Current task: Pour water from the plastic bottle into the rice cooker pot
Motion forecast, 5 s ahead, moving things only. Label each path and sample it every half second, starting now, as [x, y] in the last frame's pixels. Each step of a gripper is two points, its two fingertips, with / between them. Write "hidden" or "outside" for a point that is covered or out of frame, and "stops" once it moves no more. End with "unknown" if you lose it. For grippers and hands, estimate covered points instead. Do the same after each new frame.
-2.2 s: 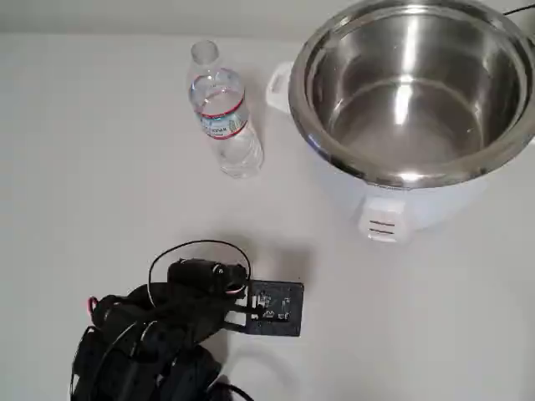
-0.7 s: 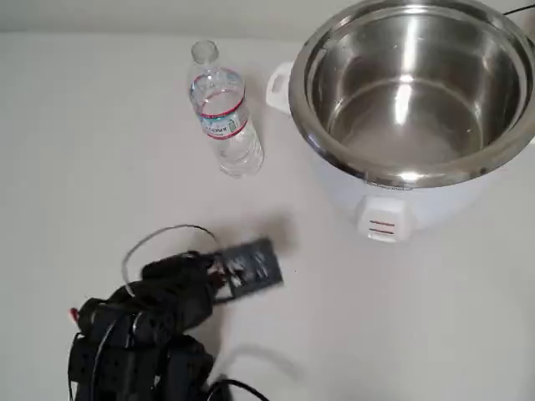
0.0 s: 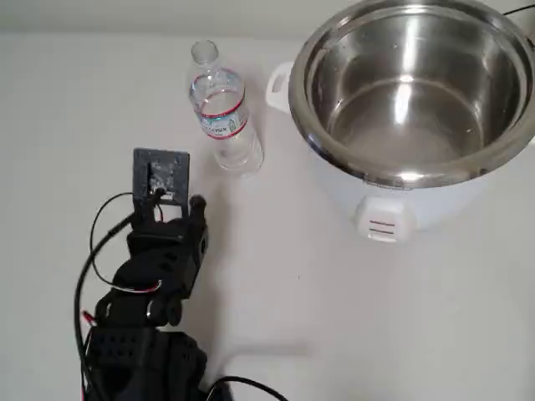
clear plastic water bottle: [226, 114] [228, 105] [231, 96] [233, 88] [270, 45] [307, 10] [336, 8] [339, 8] [346, 8] [349, 10] [352, 13]
gripper: [199, 196]/[168, 190] [252, 147]/[195, 129] [268, 126]/[222, 114] [248, 106]/[230, 102] [229, 42]/[208, 29] [288, 16]/outside outside outside outside outside outside

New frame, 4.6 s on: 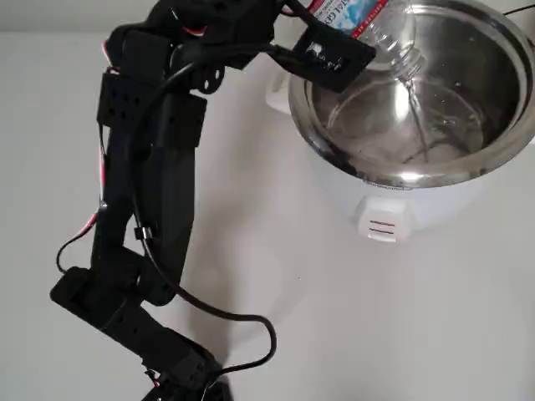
clear plastic water bottle: [349, 10] [353, 13] [359, 17] [366, 17] [366, 17] [364, 16] [364, 3] hidden hidden [165, 47] [196, 65]
gripper: outside outside outside outside outside outside outside outside outside [201, 94]/[185, 93] [251, 113]/[234, 111]

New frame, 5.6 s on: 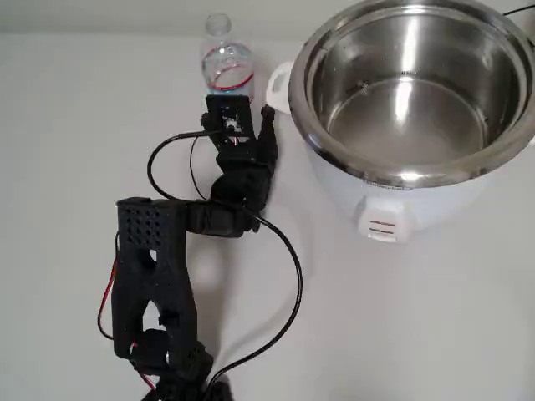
gripper: [266, 104]/[213, 100] [272, 119]/[218, 113] [270, 124]/[212, 113] [276, 151]/[217, 117] [258, 196]/[232, 141] [243, 255]/[242, 241] [245, 275]/[245, 274] stops

